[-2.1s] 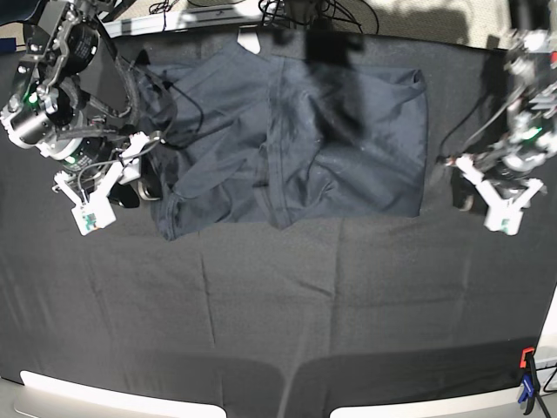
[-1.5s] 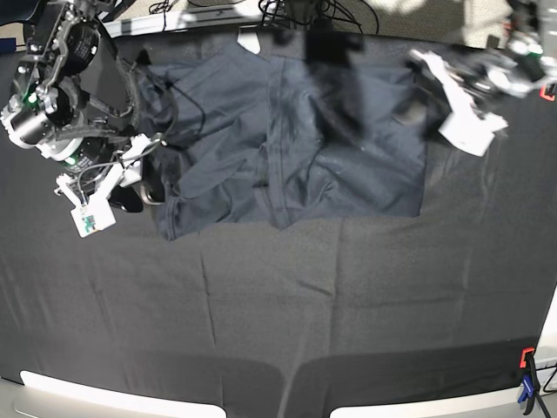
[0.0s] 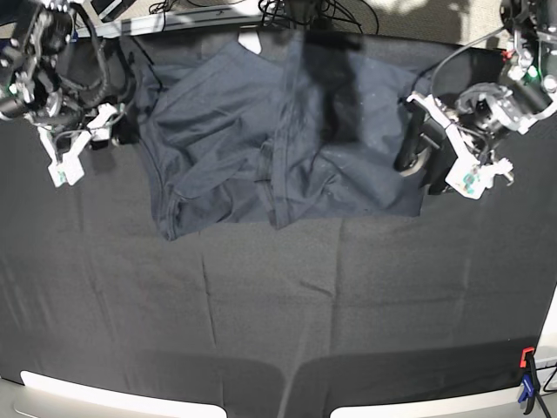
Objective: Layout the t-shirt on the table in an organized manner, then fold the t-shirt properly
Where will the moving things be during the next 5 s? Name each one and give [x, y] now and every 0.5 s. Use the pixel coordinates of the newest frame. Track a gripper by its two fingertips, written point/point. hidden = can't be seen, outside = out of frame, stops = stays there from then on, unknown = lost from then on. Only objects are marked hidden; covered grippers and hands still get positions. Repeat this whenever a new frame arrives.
dark navy t-shirt: [280, 138] [282, 138] [284, 138] [288, 138] [306, 140] [327, 142] [347, 144] [353, 140] stops
robot's left gripper: [426, 191]/[403, 173] [427, 191]/[404, 173] [430, 193]/[407, 176] [434, 192]/[410, 175] [435, 192]/[411, 175] [525, 213]/[500, 203] outside/[555, 215] outside/[555, 215] outside/[552, 219] stops
robot's right gripper: [126, 146]/[106, 151] [156, 142]/[137, 145] [178, 138]/[160, 143] [185, 140]/[183, 140] [186, 177]/[184, 178] [363, 166]/[362, 167] [445, 137]/[444, 139] [488, 109]/[477, 133] [470, 146]/[452, 178] [403, 166]/[381, 193] [383, 165]/[360, 190]

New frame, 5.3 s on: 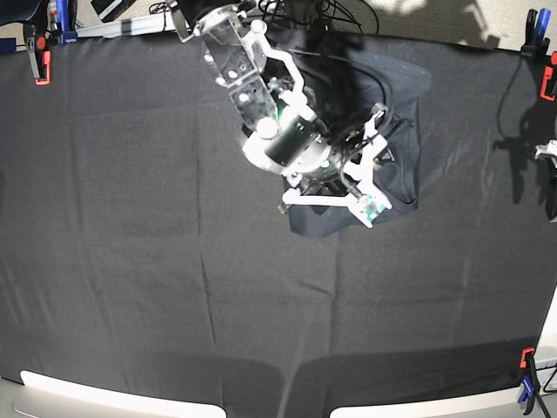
dark navy t-shirt: [350, 138] [350, 138] [350, 138] [350, 138] [351, 138] [351, 138] [351, 138] [351, 136] [349, 146] [355, 167] [369, 183]
robot's left gripper: outside/[551, 220] outside/[551, 220] outside/[551, 220] outside/[554, 218] outside/[555, 224] [501, 219]/[478, 207] [394, 133]/[373, 114] [405, 77]/[385, 61] [409, 101]/[391, 90] [427, 161]/[409, 154] [477, 205]/[459, 199]
robot's right gripper: [384, 177]/[359, 202] [374, 173]/[363, 183] [387, 174]/[386, 174] [471, 95]/[469, 100] [472, 85]/[464, 111] [315, 227]/[295, 242] [311, 231]/[290, 245] [346, 225]/[326, 242] [336, 220]/[319, 233] [292, 210]/[276, 224] [285, 218]/[266, 233]

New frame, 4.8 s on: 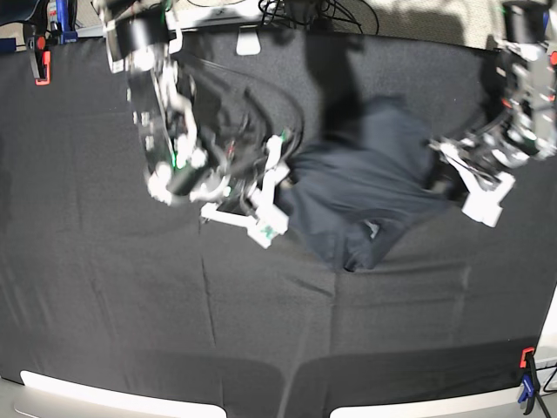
dark navy t-shirt: [367, 183] [372, 184] [373, 183] [372, 180] [367, 174] [366, 172] [367, 171] [368, 170] [369, 168] [371, 165] [383, 152]
robot's left gripper: [457, 193]/[438, 186] [481, 209]/[461, 201] [468, 147]/[448, 138] [452, 137]/[431, 129] [462, 140]/[442, 131] [457, 171]/[435, 158] [422, 124]/[403, 115] [432, 115]/[413, 107] [432, 101]/[413, 91] [449, 95]/[431, 84] [493, 137]/[475, 127]
robot's right gripper: [301, 190]/[285, 206] [259, 243]/[239, 255] [301, 233]/[283, 244] [279, 184]/[262, 195] [283, 140]/[265, 154] [281, 202]/[261, 215] [303, 246]/[283, 257] [317, 240]/[299, 249] [320, 280]/[303, 288] [309, 298]/[291, 306] [297, 288]/[279, 300]

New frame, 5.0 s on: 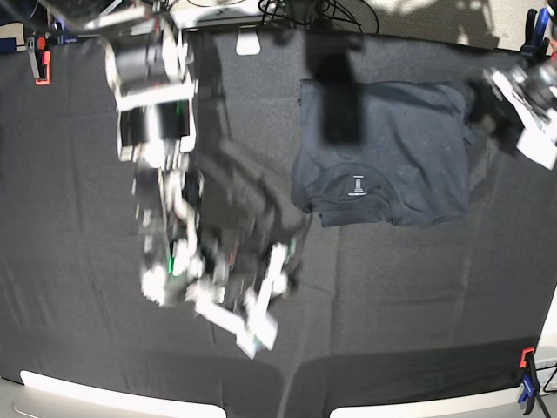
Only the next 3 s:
robot's left gripper: [493, 137]/[475, 127] [504, 161]/[486, 152] [475, 135]/[461, 131] [516, 100]/[503, 99] [510, 32]/[496, 29] outside outside
robot's right gripper: [297, 288]/[279, 300] [283, 231]/[263, 244] [222, 154]/[199, 164] [205, 113]/[183, 121] [212, 46]/[191, 55] outside outside

